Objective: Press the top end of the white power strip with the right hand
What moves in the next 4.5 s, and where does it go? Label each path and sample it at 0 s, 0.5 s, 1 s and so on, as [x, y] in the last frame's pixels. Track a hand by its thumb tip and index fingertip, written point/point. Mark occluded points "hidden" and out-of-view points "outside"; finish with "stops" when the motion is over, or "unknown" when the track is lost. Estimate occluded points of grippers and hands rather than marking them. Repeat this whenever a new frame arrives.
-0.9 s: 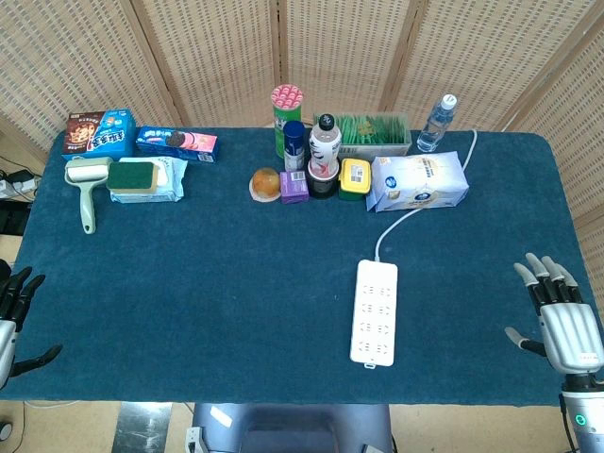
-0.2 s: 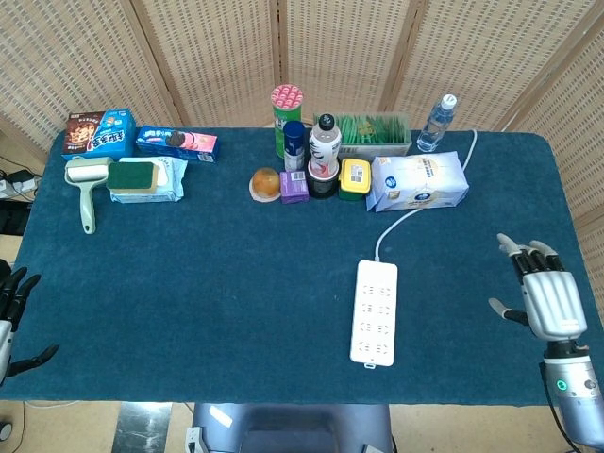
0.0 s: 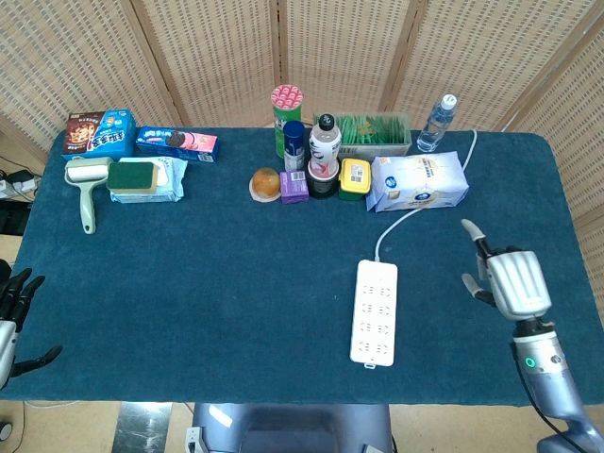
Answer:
right robot hand: [463, 276]/[463, 221] [412, 270]/[395, 247] [389, 283]/[373, 262] [382, 288]/[366, 267] [389, 292]/[376, 272] [387, 292]/[374, 272] [386, 292]/[373, 272] [386, 292]/[373, 272] [387, 290]/[373, 271] [402, 277]/[384, 249]

